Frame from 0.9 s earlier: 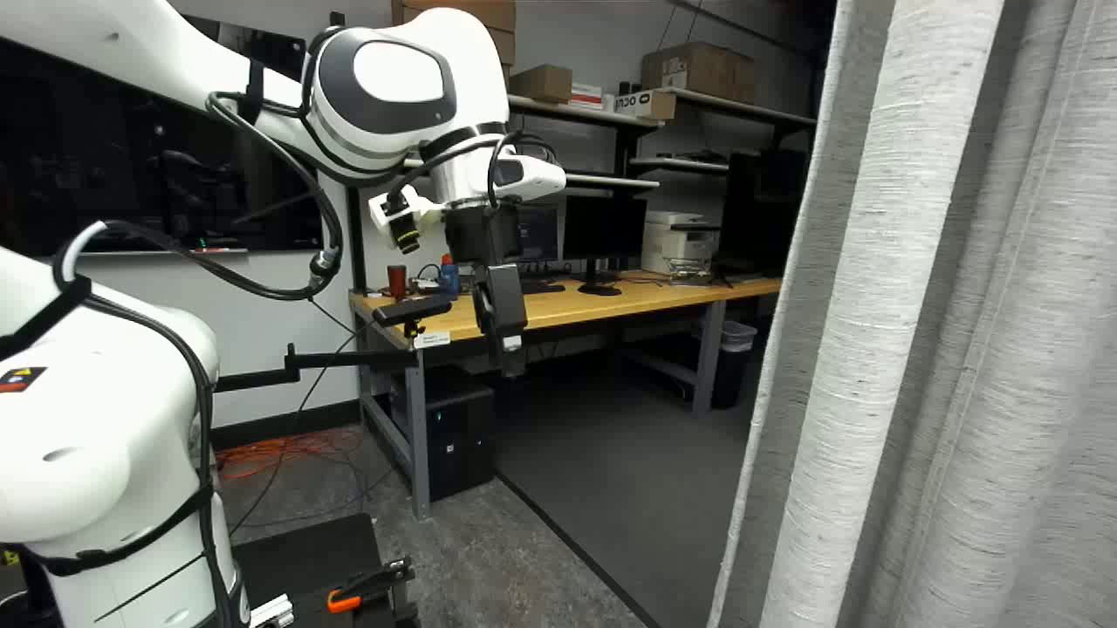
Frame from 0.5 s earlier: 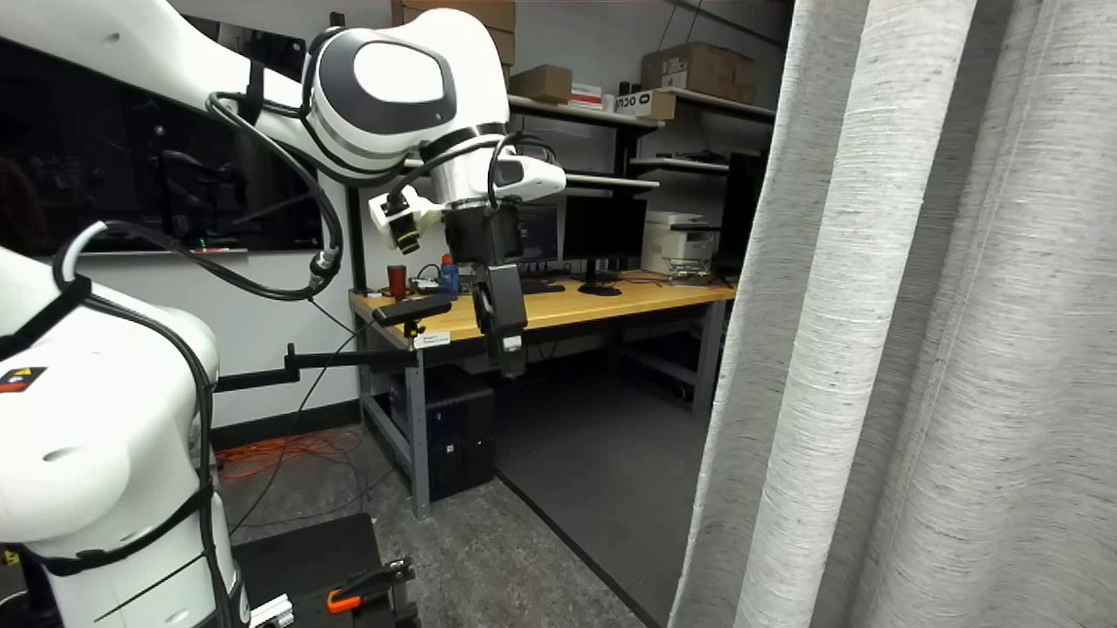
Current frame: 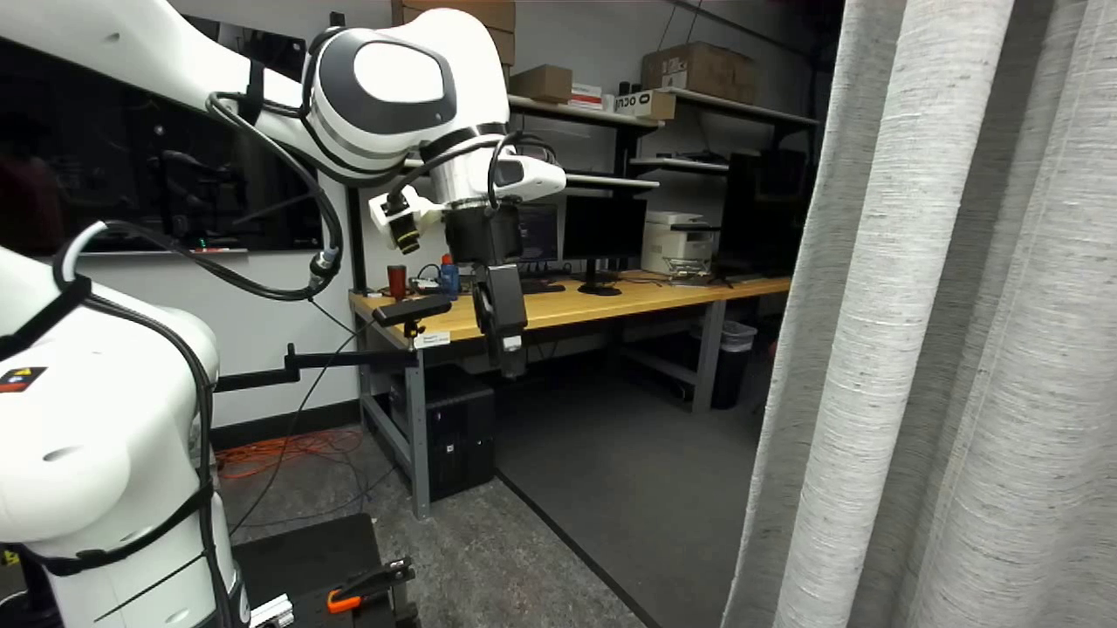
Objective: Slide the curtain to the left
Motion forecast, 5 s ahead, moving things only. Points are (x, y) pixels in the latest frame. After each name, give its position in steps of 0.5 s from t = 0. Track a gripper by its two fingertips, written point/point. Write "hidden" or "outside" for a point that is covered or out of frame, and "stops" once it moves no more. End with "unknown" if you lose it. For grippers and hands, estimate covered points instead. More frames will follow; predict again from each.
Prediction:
black robot gripper: (515, 377)/(504, 365) (515, 377)/(504, 365) (515, 377)/(504, 365) (572, 356)/(555, 347) (635, 340)/(610, 333) (711, 334)/(678, 327) (774, 305)/(733, 301) (803, 251)/(761, 254) (833, 196)/(788, 207) (837, 167)/(805, 177) (804, 171)/(793, 175)

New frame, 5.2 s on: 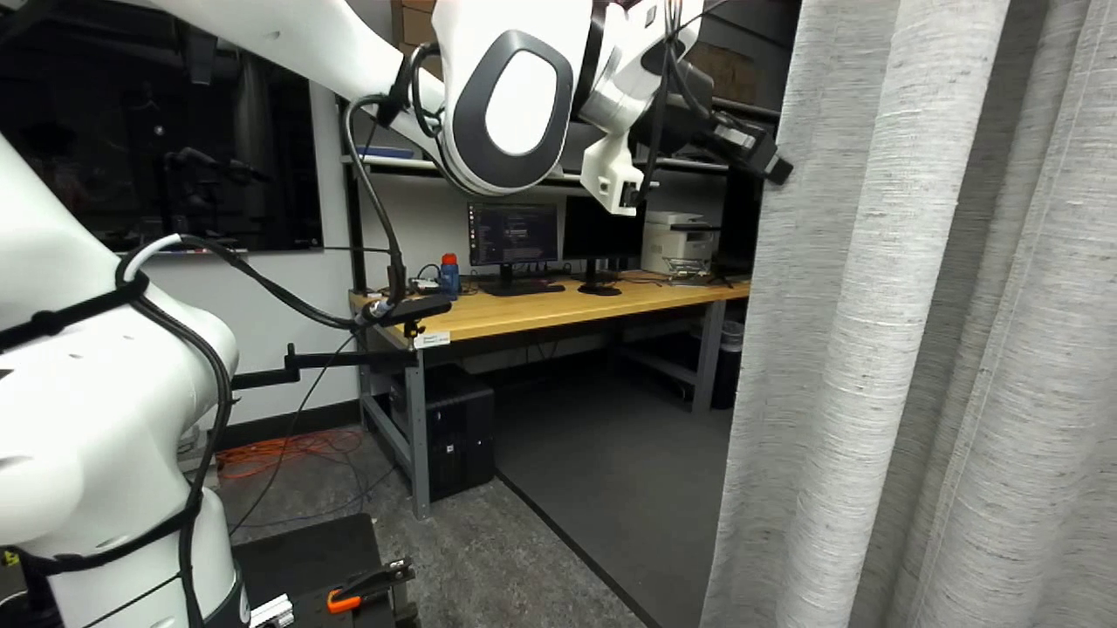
grey curtain: (932, 324) (881, 321) (824, 318) (770, 315) (732, 310) (715, 310) stops
black robot gripper: (787, 174)/(782, 176) (683, 147)/(679, 148) (555, 128)/(553, 130) (429, 109)/(427, 111) (334, 92)/(332, 94) (302, 93)/(300, 94) (308, 100)/(306, 102) stops

